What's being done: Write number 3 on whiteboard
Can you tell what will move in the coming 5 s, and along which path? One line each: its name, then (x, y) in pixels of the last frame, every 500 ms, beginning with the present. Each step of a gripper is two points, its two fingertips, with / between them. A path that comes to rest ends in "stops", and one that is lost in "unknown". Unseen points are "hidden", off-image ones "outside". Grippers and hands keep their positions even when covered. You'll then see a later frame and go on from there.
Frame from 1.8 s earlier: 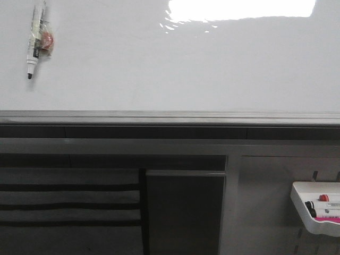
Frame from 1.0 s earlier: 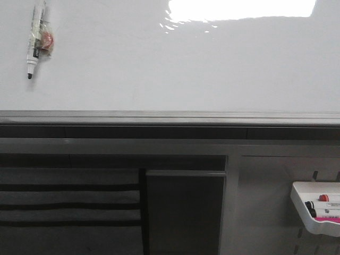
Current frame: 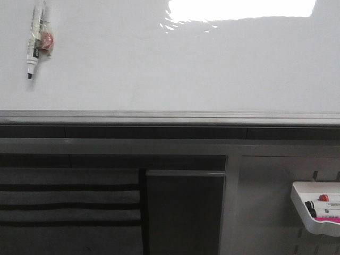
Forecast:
black whiteboard marker with taped red magnet: (38, 33) (38, 33) (38, 33) (38, 33) (38, 33) (38, 33) (38, 33) (35, 32) (48, 40) (82, 52) (100, 54)
left gripper: outside outside outside outside outside outside (54, 62)/(24, 56) (43, 59)/(23, 54) (32, 77)/(22, 59) (48, 104)/(42, 70) (61, 111)/(57, 72)
right gripper: outside outside outside outside outside outside outside outside (309, 70)/(319, 53) (228, 60)/(234, 39) (152, 56)/(158, 32)

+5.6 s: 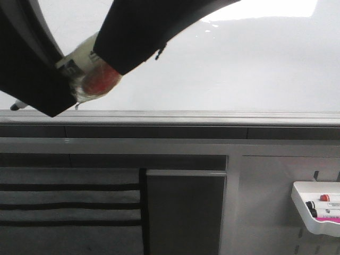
black whiteboard marker with taped red magnet: (102, 50) (103, 50) (105, 47) (221, 9) (310, 25) (263, 10) (225, 22) (220, 27) (221, 28) (223, 30) (210, 22)
right gripper: (109, 62)/(117, 37) (113, 58)/(120, 35) (115, 56)/(121, 33) outside outside outside (229, 24)/(222, 17) (232, 26)/(225, 16) (236, 27)/(228, 16) (239, 29)/(232, 15) outside

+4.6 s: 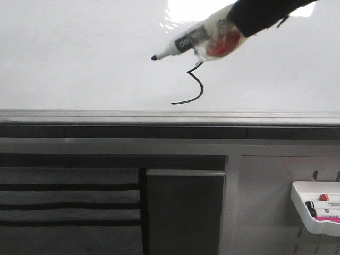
black whiteboard marker with taped red magnet: (223, 30) (207, 20) (191, 10) (175, 0) (181, 0) (170, 0) (169, 0) hidden (36, 31) (42, 47) (40, 49)
left gripper: outside outside outside (135, 30)/(127, 8) (140, 34)/(138, 6) (140, 27)/(137, 3) (137, 28)/(135, 3) (101, 4)/(96, 0) (38, 60)/(25, 51) (44, 70)/(28, 60) (35, 41)/(13, 29)

